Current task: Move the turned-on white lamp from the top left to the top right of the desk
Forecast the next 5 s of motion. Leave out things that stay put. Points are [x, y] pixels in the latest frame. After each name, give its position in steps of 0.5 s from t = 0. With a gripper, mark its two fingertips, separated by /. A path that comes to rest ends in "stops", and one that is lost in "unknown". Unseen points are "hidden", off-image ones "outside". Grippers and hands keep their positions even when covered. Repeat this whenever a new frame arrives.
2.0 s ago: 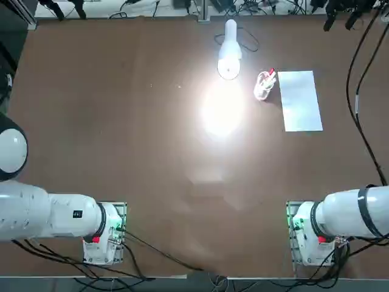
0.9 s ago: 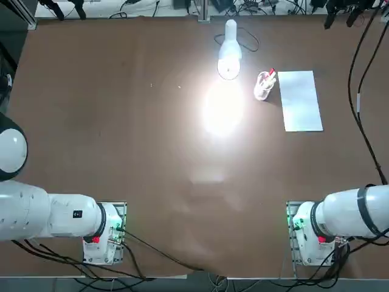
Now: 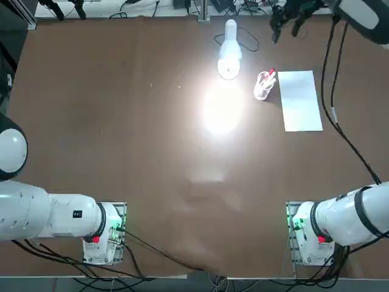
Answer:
white desk lamp: [230, 52] [230, 52] [230, 52] [230, 52] [230, 52] [230, 52] [230, 52] [230, 52] [230, 52] [230, 51] [233, 43]
right gripper: [274, 43]/[294, 36] [235, 35]/[255, 33] [228, 33]/[247, 31] [222, 32]/[242, 31] [221, 33]/[241, 32] [221, 33]/[240, 33] [223, 33]/[239, 33] [224, 33]/[237, 33] [225, 31]/[238, 31] [226, 30]/[239, 30] [230, 20]/[243, 20]

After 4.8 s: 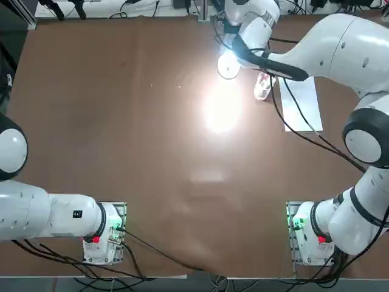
white desk lamp: [230, 51] [236, 35] [257, 17] [278, 6] [319, 10] [351, 21] [348, 27] [345, 35] [343, 41] [342, 42] [337, 42]
right gripper: [226, 29]/[239, 29] [234, 11]/[247, 11] outside outside outside outside [355, 5]/[366, 10] [352, 11]/[363, 16] [350, 17]/[361, 21] [348, 17]/[359, 22] [343, 14]/[358, 21]

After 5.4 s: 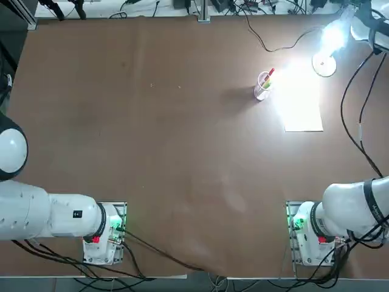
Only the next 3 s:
right gripper: [339, 12]/[357, 20] [343, 2]/[363, 9] outside [346, 9]/[371, 14] [339, 15]/[364, 20] [330, 24]/[353, 28] [323, 30]/[345, 33]

